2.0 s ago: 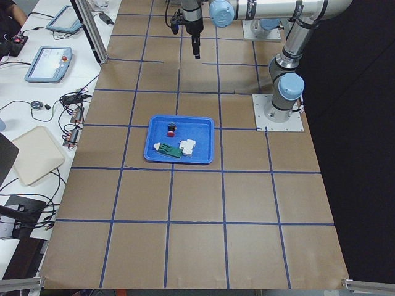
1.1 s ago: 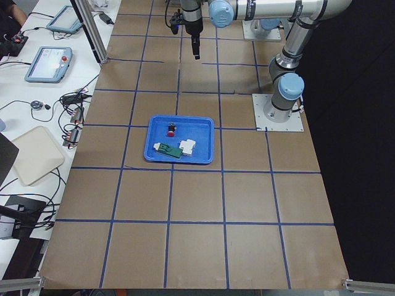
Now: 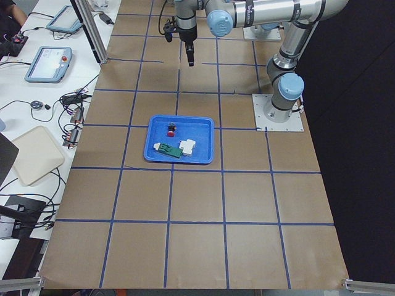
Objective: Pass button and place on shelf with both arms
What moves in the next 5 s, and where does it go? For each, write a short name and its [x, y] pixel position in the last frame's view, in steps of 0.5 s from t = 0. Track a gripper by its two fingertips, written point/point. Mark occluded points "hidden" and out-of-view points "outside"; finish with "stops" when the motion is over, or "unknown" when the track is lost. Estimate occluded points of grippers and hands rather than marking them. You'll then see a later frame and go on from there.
robot's left gripper: [192, 67]/[190, 54] [188, 91]/[179, 78] [188, 113]/[172, 104] [182, 126]/[164, 122] [179, 131]/[161, 129] [177, 134]/[160, 132] [178, 134]/[161, 133] [179, 134]/[163, 134] [179, 134]/[163, 133] [177, 133]/[166, 133] [176, 132]/[168, 132]

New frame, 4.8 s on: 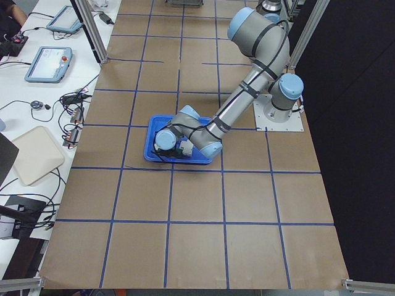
robot's left gripper: [176, 133]/[168, 132] [176, 128]/[168, 127] [172, 105]/[165, 104] [173, 72]/[166, 72] [177, 46]/[170, 46] [179, 33]/[172, 33] [181, 26]/[174, 27] [184, 23]/[177, 23] [187, 20]/[180, 20] stops
robot's right gripper: outside outside outside outside outside outside outside [196, 3]/[181, 3] [193, 7]/[178, 8] [194, 9]/[179, 10] [194, 13]/[179, 13]

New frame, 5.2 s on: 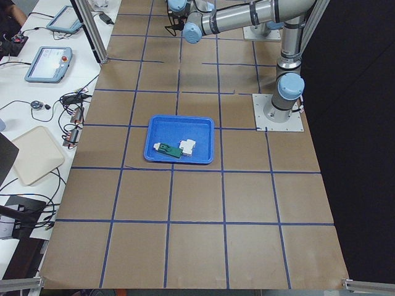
robot's left gripper: [187, 18]/[180, 18] [187, 16]/[180, 17] [187, 16]/[180, 17] [187, 15]/[180, 16] [189, 13]/[176, 14] [183, 18]/[170, 18] [171, 47]/[158, 42] [176, 80]/[164, 70] [187, 69]/[180, 57] [192, 64]/[188, 52] [195, 59]/[194, 46]
robot's right gripper: [193, 14]/[178, 14] [192, 15]/[178, 14] [188, 15]/[181, 15] [187, 15]/[180, 14] [187, 15]/[180, 14] [185, 13]/[179, 12] outside outside outside outside outside

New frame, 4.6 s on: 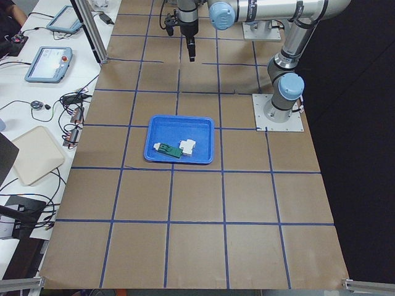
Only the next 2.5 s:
robot's left gripper: [193, 62]/[191, 49] [195, 59]/[195, 46] [197, 58]/[196, 45] stops

